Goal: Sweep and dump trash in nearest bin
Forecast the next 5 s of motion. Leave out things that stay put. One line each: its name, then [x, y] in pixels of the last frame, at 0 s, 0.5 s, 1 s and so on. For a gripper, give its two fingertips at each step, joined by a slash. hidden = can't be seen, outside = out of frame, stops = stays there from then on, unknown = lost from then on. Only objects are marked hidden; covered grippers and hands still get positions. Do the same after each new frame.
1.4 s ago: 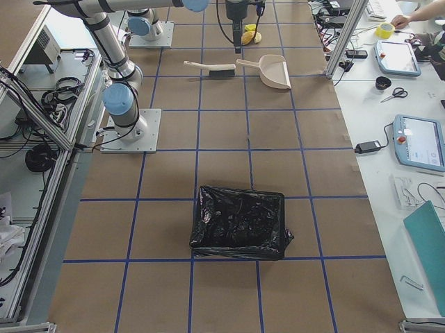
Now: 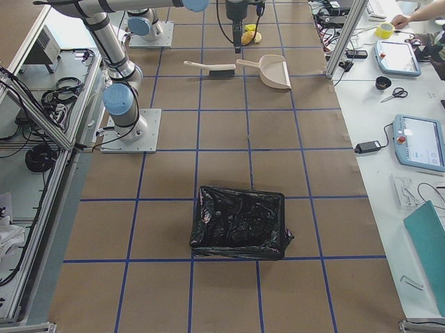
beige dustpan: [271, 71] [271, 71] [271, 71] [271, 71] [271, 71] [271, 71] [271, 71] [271, 71] [271, 71] [271, 71] [272, 55]
robot's left gripper: outside outside outside outside/[252, 3] [256, 18]/[259, 27] [258, 39]/[259, 49] [252, 53]/[252, 63] [250, 59]/[250, 68] [246, 63]/[246, 70] [244, 65]/[244, 68] [253, 48]/[252, 51]
robot's right gripper: [239, 40]/[238, 53] [238, 42]/[237, 56] [235, 42]/[235, 56] [215, 47]/[216, 59] [198, 47]/[199, 58] [186, 55]/[187, 66] [184, 61]/[186, 71] [187, 61]/[188, 70] [188, 63]/[188, 70] stops

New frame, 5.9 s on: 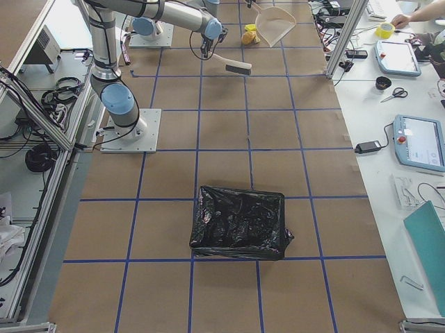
white hand brush: [232, 65] [236, 58] [239, 51] [243, 44] [243, 42] [243, 41] [243, 38] [246, 31] [240, 25] [235, 19] [244, 22]
beige dustpan: [273, 23] [266, 18] [259, 13] [252, 9] [251, 10] stops
yellow sponge: [251, 28] [251, 28] [251, 28] [251, 28] [251, 28] [252, 27] [254, 26] [263, 23] [259, 21] [254, 19] [257, 17]
orange-brown potato: [248, 38] [248, 38] [248, 37] [248, 37] [248, 36] [248, 35] [249, 33] [250, 27] hidden hidden hidden
pale curved bread piece: [257, 37] [257, 37] [257, 37] [257, 37] [257, 36] [257, 35] [259, 34] [268, 30] [268, 30] [268, 29] hidden
robot's left gripper: [252, 9]/[249, 11] outside outside outside outside outside stops
robot's right gripper: [207, 56]/[205, 59] [214, 48]/[212, 50] [218, 42]/[216, 44] [218, 37]/[216, 39] [218, 36]/[217, 38] [218, 36]/[217, 38] [218, 35]/[218, 37] [220, 31]/[221, 34] [216, 29]/[218, 32] [213, 26]/[214, 29] [212, 23]/[213, 26]

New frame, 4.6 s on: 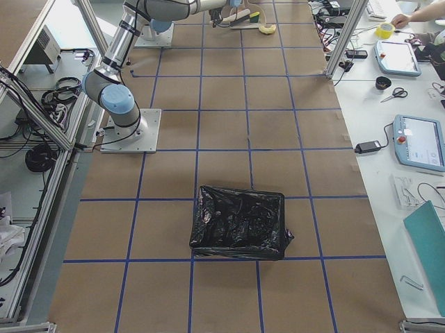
white hand brush: [234, 19] [245, 23] [256, 27] [267, 31] [261, 26] [254, 20] [254, 21] [253, 22] [248, 32] [234, 45] [221, 58]
beige dustpan: [249, 15] [252, 13] [256, 12] [259, 11] [259, 12] [259, 13] [259, 13] [259, 13] [259, 8] hidden hidden
yellow sponge: [254, 19] [257, 17] [260, 15] [263, 13] [265, 11] [266, 9] [266, 9] [266, 9] [264, 4] hidden hidden
pale curved bread piece: [268, 29] hidden hidden hidden hidden [265, 15] [265, 13] [264, 12] [262, 10] hidden hidden
robot's left gripper: [246, 2]/[241, 1] [246, 2]/[242, 1] outside outside outside outside outside outside outside outside outside
robot's right gripper: [212, 26]/[214, 29] [213, 24]/[213, 26] [230, 26]/[229, 29] [241, 30]/[241, 33] [238, 33]/[239, 36] [232, 29]/[234, 32] [230, 27]/[232, 30] [231, 26]/[232, 29] [220, 31]/[221, 34] [205, 45]/[205, 48] [193, 54]/[193, 57]

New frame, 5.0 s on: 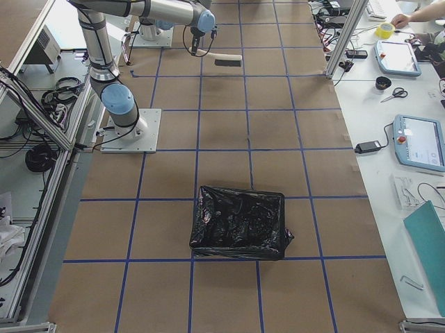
white hand brush: [221, 58] [219, 62] [217, 66] [214, 69] stops
robot's right gripper: [193, 54]/[193, 57] [190, 61]/[190, 65] [189, 62]/[188, 65] [188, 62]/[187, 66] [188, 63]/[186, 66] [188, 64]/[187, 67] [189, 62]/[187, 70] [196, 52]/[195, 61] [210, 22]/[211, 33] [215, 16]/[218, 28] [228, 26]/[230, 38]

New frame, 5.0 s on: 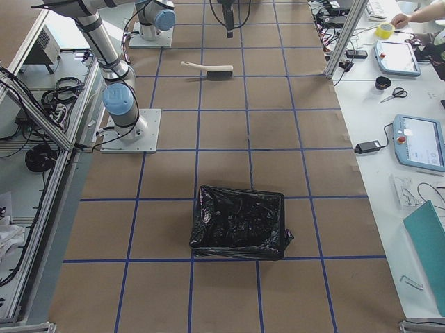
beige dustpan: hidden hidden hidden hidden hidden [295, 34] [284, 50] [275, 64] [276, 67] [276, 70] [277, 71]
robot's left gripper: outside outside outside outside [278, 8]/[278, 12] [265, 33]/[265, 36] [254, 47]/[254, 50] [250, 54]/[250, 57] [250, 59]/[250, 62] [252, 61]/[252, 64] [253, 55]/[254, 63]
robot's right gripper: [227, 26]/[229, 37] [233, 33]/[234, 45] [231, 31]/[233, 45] stops

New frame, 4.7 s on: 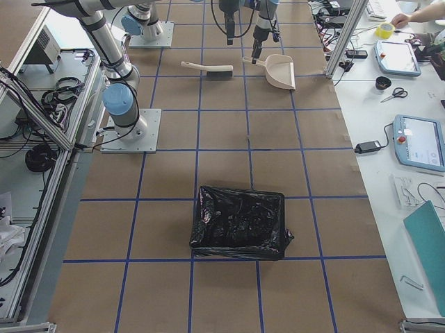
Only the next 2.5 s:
robot's left gripper: [252, 59]/[253, 65] [255, 49]/[255, 58] [261, 18]/[263, 28] outside/[254, 2] outside outside

